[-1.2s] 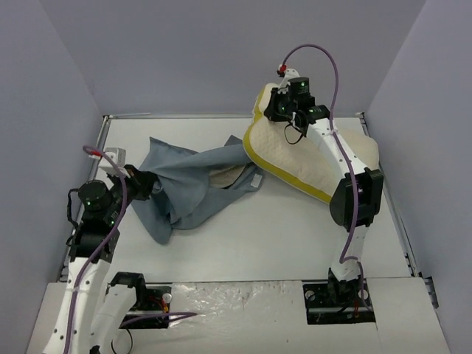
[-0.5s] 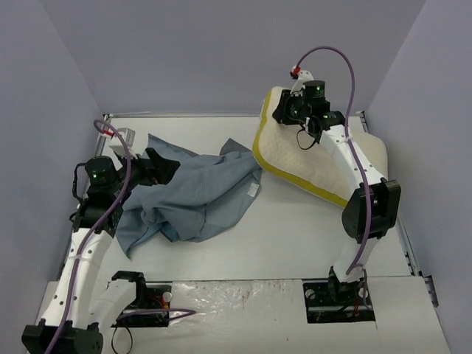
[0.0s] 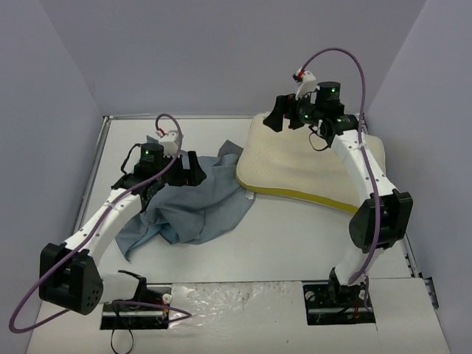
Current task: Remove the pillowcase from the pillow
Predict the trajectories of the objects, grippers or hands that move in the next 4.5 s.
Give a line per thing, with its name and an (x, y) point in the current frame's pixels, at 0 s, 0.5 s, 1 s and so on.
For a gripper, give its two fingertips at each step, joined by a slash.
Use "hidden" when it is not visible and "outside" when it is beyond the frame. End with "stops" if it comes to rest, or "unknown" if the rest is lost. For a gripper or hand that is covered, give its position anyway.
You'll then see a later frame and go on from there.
blue-gray pillowcase: (189, 196) (189, 196) (189, 196) (189, 196) (189, 196) (175, 192) (165, 178) (172, 173) stops
robot's left gripper: (184, 174)/(206, 175) (166, 156)/(191, 162) (153, 174)/(180, 180) (156, 182)/(183, 187) (188, 204)/(198, 207) (135, 148)/(137, 148) (139, 105)/(141, 104) (196, 169)/(218, 168) (156, 141)/(185, 153) (151, 178)/(179, 189)
robot's right gripper: (265, 121)/(284, 115) (320, 149)/(347, 144) (330, 159)/(360, 157) (328, 164)/(357, 162) (327, 163)/(356, 161) (325, 165)/(354, 162) (325, 165)/(353, 162) (325, 166)/(353, 163) (325, 166)/(353, 163) (334, 164)/(364, 162)

